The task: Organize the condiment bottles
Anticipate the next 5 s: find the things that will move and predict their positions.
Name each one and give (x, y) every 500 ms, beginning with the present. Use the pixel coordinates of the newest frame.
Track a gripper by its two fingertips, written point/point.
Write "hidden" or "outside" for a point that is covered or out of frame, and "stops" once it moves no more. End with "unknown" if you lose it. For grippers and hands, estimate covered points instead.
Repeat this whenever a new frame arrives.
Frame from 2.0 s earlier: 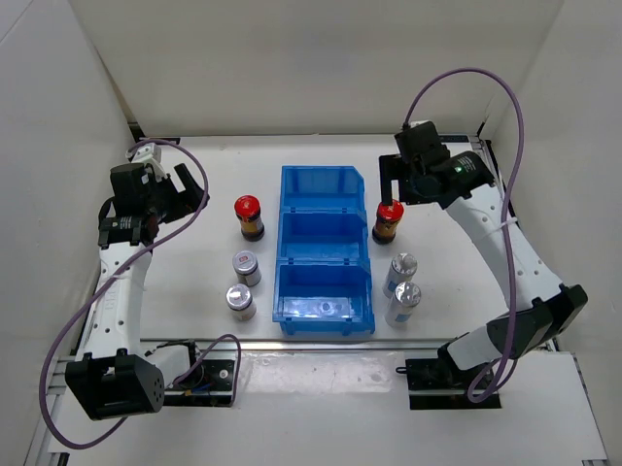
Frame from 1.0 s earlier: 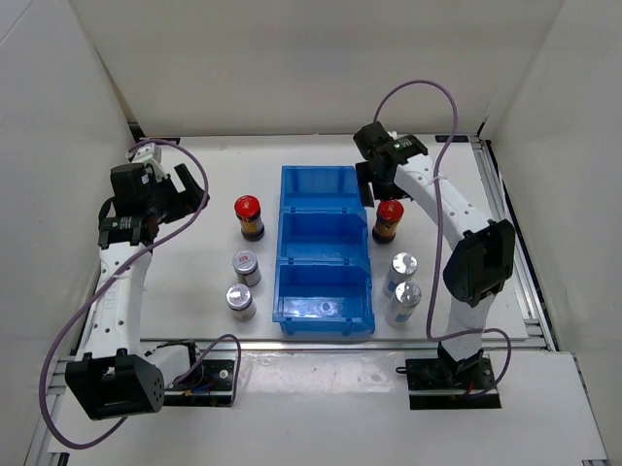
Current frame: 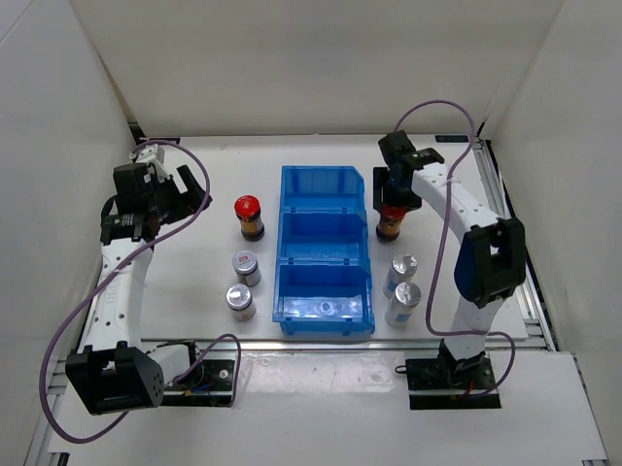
red-lidded sauce jar: (391, 218) (367, 214) (360, 257) (356, 284) (353, 289) stops
red-lidded sauce jar: (250, 217) (250, 217) (250, 217) (250, 217) (250, 217) (250, 217) (250, 210) (260, 205) (304, 267) (304, 279) (302, 282)
robot's left gripper: (180, 209)/(209, 198) (180, 209)/(209, 198) (183, 211)/(211, 199) (189, 214)/(217, 203) (216, 206)/(243, 201) (231, 212)/(260, 208) (235, 214)/(260, 210) (249, 201)/(277, 203) (293, 265)/(319, 275) (292, 274)/(317, 283) (294, 272)/(324, 281)
robot's right gripper: (382, 209)/(407, 209) (365, 190)/(393, 186) (351, 259)/(377, 247) (342, 282)/(366, 271) (335, 282)/(367, 268) (339, 258)/(374, 244) (364, 264)/(400, 252) (388, 266)/(426, 262) (394, 267)/(432, 266) (388, 267)/(425, 265) (388, 270)/(419, 269)

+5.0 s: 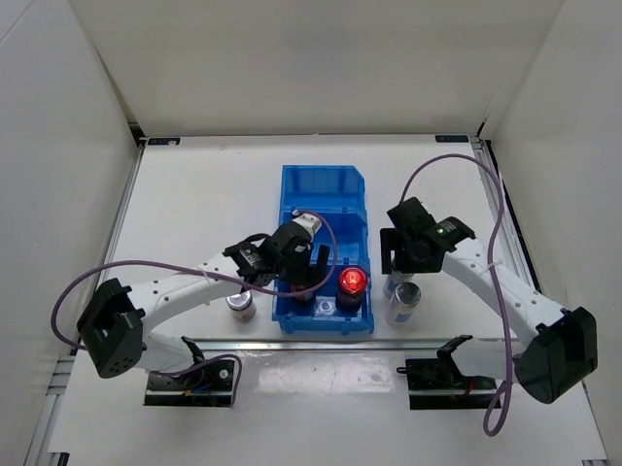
tall silver-capped white bottle: (399, 276) (401, 273) (398, 230) (370, 223) (346, 231) (344, 236) stops
tall silver-capped white bottle: (402, 304) (402, 304) (402, 304) (402, 304) (402, 304) (402, 304) (402, 304) (402, 304) (401, 300) (400, 214) (316, 210)
robot's left gripper: (294, 271)/(324, 281) (287, 239)/(320, 248) (205, 249)/(244, 251) (202, 254)/(241, 256) (195, 254)/(233, 255) stops
robot's right gripper: (388, 270)/(419, 269) (391, 268)/(415, 268) (394, 226)/(419, 226) (346, 222)/(369, 217) (335, 229)/(357, 224) (330, 234)/(361, 226) (369, 229)/(407, 223) (392, 287)/(429, 290) (393, 295)/(418, 300) (386, 214)/(413, 216) (307, 214)/(329, 206)

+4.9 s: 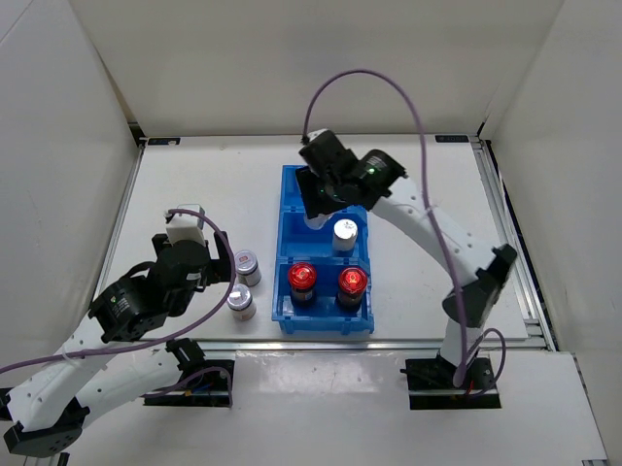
tall silver-capped white bottle: (317, 208) (308, 223) (301, 231) stops
small grey-lidded spice jar: (247, 268) (247, 268) (247, 268) (247, 268) (247, 268) (247, 268) (250, 218) (295, 159) (330, 183) (344, 196) (343, 200)
robot's left gripper: (193, 255)/(231, 254) (193, 255)/(231, 254) (193, 255)/(232, 254) (194, 256)/(233, 255) (215, 254)/(250, 253) (229, 263)/(258, 259) (233, 223)/(258, 218) (300, 141)/(325, 141) (331, 190)/(352, 193) (327, 184)/(355, 189) (244, 190)/(280, 189)
robot's right gripper: (311, 209)/(334, 201) (299, 224)/(319, 214) (292, 236)/(312, 226) (290, 206)/(323, 192) (365, 231)/(404, 215) (394, 278)/(432, 263) (405, 276)/(444, 264) (412, 273)/(452, 263) stops

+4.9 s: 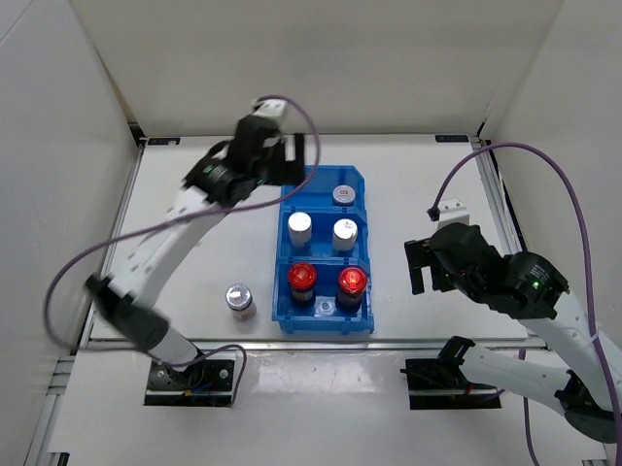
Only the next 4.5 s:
small grey-lidded spice jar: (241, 302) (241, 302) (241, 302) (244, 259) (293, 171) (304, 178) (308, 187) stops
robot's left gripper: (267, 169)/(303, 171) (222, 289)/(255, 280) (226, 304)/(255, 293) (229, 255)/(256, 248) (279, 157)/(305, 155) (296, 187)/(317, 187) (287, 175)/(316, 175) (198, 184)/(237, 183) (161, 243)/(201, 243) (150, 255)/(190, 256)
robot's right gripper: (412, 273)/(453, 263) (407, 276)/(447, 264) (406, 276)/(446, 265) (405, 276)/(445, 265) (405, 277)/(445, 265) (405, 277)/(444, 265) (403, 277)/(442, 264) (414, 274)/(455, 264) (421, 273)/(463, 265) (425, 274)/(466, 268)

